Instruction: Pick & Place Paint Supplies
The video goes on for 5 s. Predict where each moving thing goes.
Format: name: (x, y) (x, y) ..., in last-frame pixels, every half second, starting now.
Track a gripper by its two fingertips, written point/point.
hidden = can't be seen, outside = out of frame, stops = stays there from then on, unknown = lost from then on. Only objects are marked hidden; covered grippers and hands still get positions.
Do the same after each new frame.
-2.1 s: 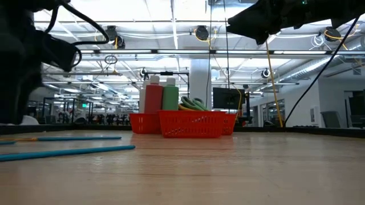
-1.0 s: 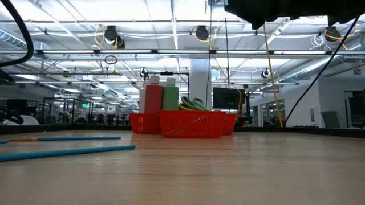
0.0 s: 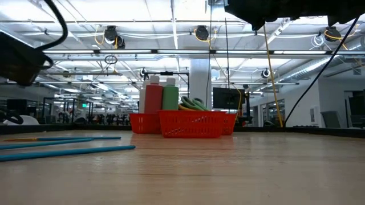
blue paintbrush: (35, 145) (93, 115) (150, 85) (185, 74) (187, 93) (188, 113) (189, 128) stops
robot's left gripper: outside (31, 135)/(31, 135) (116, 92)/(116, 92) (176, 77)/(176, 77) (181, 110)/(181, 110) (178, 114)/(179, 114) (167, 104)/(172, 103) (94, 90)/(97, 87) (28, 126)/(21, 129) (23, 140)/(16, 142) (15, 143)/(8, 146)

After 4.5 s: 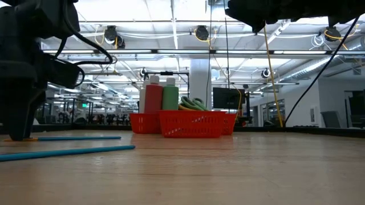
blue paintbrush: (63, 138) (63, 138) (75, 134) (106, 109) (169, 61) (186, 86) (194, 102) (192, 128) stops
blue paintbrush: (58, 153) (58, 153) (58, 153) (58, 153) (58, 153) (58, 153) (58, 153) (58, 153) (58, 153) (64, 150) (70, 147)
robot's left gripper: (23, 140)/(16, 142) (15, 143)/(8, 146) (31, 142)/(30, 142) (67, 121)/(67, 121) (155, 64)/(155, 64) (178, 93)/(178, 93) (177, 110)/(178, 110) (172, 97)/(176, 93) (97, 59)/(69, 37) (3, 129)/outside (33, 156)/outside

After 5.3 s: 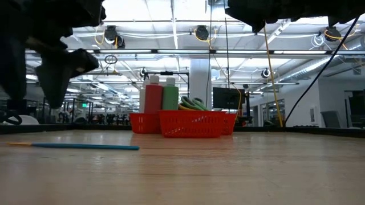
blue paintbrush: (74, 146) (86, 144) (91, 143) (96, 143) (144, 83) (192, 49) (196, 81) (193, 112) (193, 126) stops
robot's left gripper: (62, 110)/(25, 102) (56, 130)/(28, 134) (54, 152)/(33, 157) (52, 154)/(51, 154) (100, 100)/(100, 100) (177, 59)/(177, 59) (182, 102)/(182, 102) (177, 109)/(181, 107) (151, 40)/(152, 26) (103, 39)/(100, 29) (93, 54)/(88, 45)
robot's right gripper: (227, 3)/(225, 11) (227, 4)/(225, 12) (227, 4)/(225, 11) (227, 4)/(225, 11) (227, 3)/(225, 11) (227, 2)/(225, 10) (227, 4)/(225, 11) (227, 4)/(225, 12) (233, 5)/(230, 12) outside/(255, 3) (265, 34)/(262, 40)

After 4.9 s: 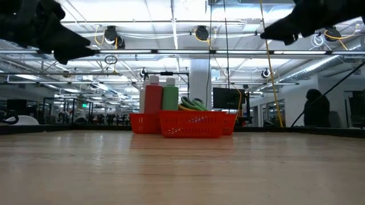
robot's left gripper: (96, 52)/(92, 43) (88, 53)/(82, 43) (91, 54)/(84, 45) stops
robot's right gripper: (264, 28)/(260, 33) (272, 45)/(270, 51) (280, 36)/(276, 43) (284, 40)/(278, 47) (284, 53)/(278, 59) stops

